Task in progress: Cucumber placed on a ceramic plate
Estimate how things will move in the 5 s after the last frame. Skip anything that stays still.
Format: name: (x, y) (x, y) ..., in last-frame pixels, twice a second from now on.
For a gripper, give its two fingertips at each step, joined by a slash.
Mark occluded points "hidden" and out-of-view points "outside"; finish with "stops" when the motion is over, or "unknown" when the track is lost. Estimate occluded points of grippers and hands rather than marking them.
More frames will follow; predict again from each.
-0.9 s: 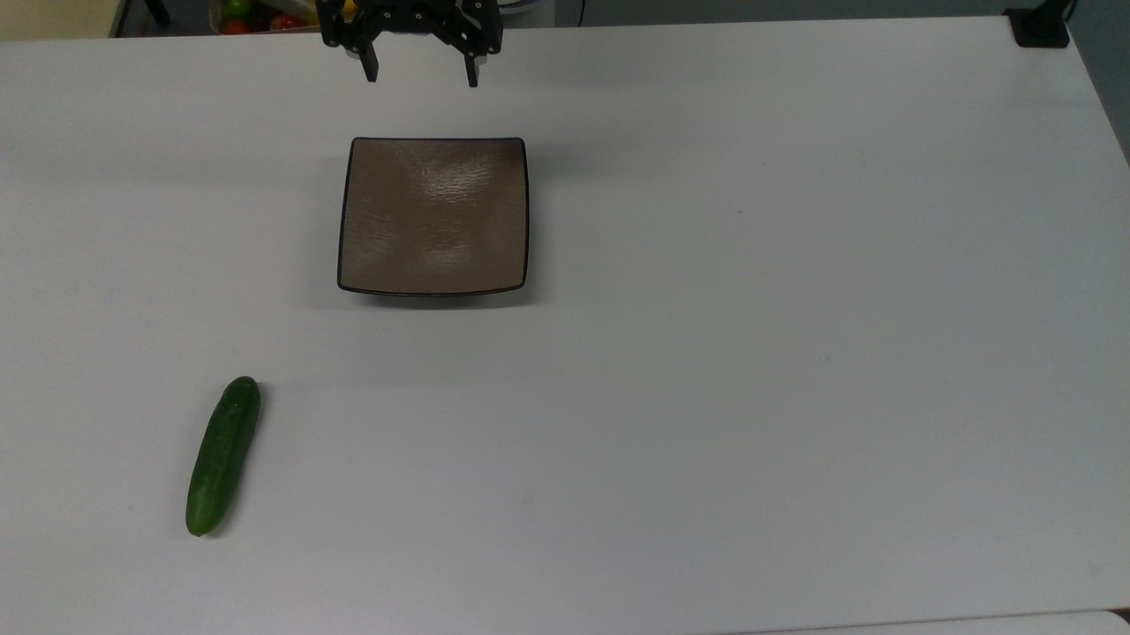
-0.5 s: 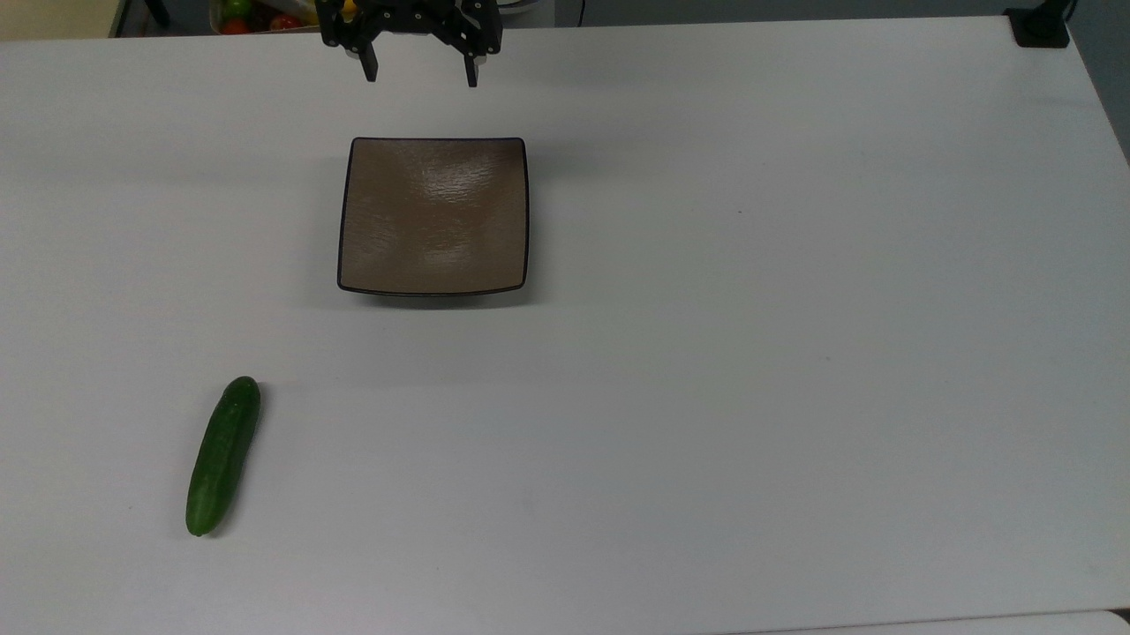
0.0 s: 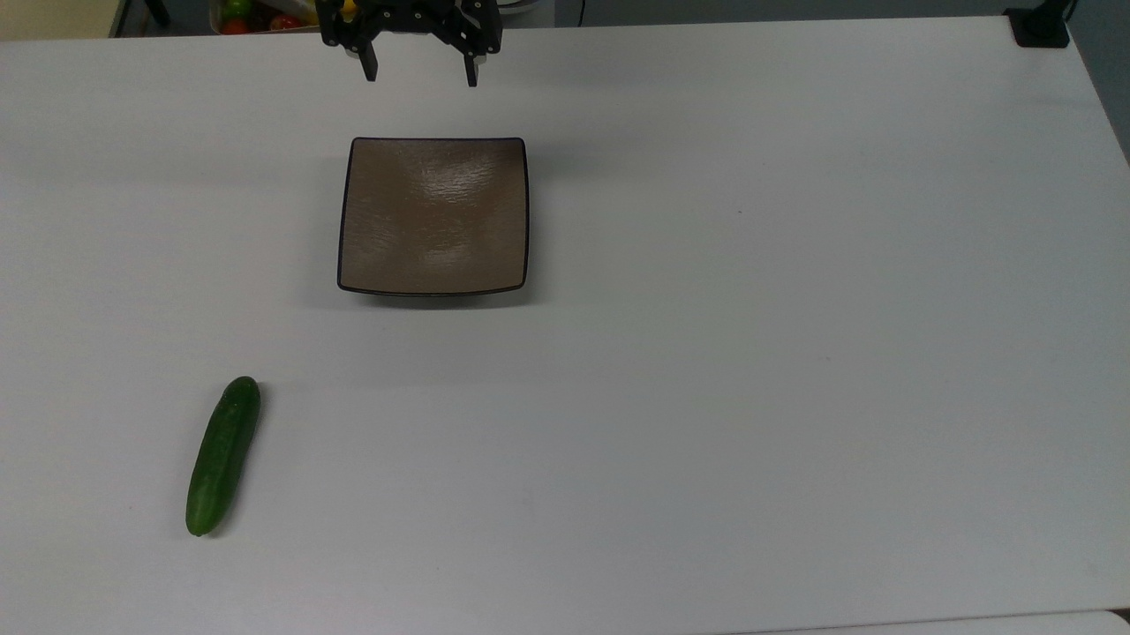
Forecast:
green cucumber: (222, 455) (222, 455) (222, 455) (222, 455) (222, 455) (222, 455) (220, 456) (202, 441) (181, 368) (278, 261) (361, 201)
gripper: (377, 75)/(469, 80) (357, 115)/(452, 122) (254, 227)/(350, 244) (197, 309)/(287, 332) (168, 375)/(252, 399) (180, 408)/(260, 431) (204, 427)/(250, 440) (195, 429)/(232, 440) (167, 340)/(206, 351) (242, 213)/(283, 218) (345, 167)/(381, 167)

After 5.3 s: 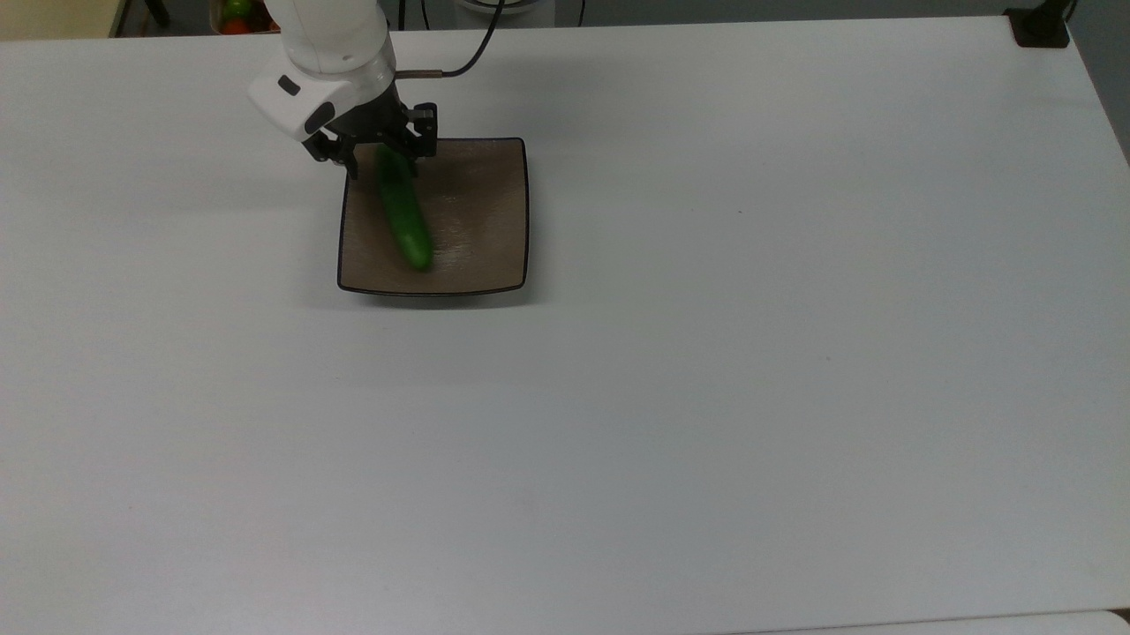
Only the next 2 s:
green cucumber: (403, 206) (417, 210) (410, 213) (419, 210) (427, 208)
gripper: (356, 174)/(411, 171) (339, 170)/(418, 168) (347, 127)/(432, 139) (393, 77)/(486, 85) (392, 75)/(485, 85)

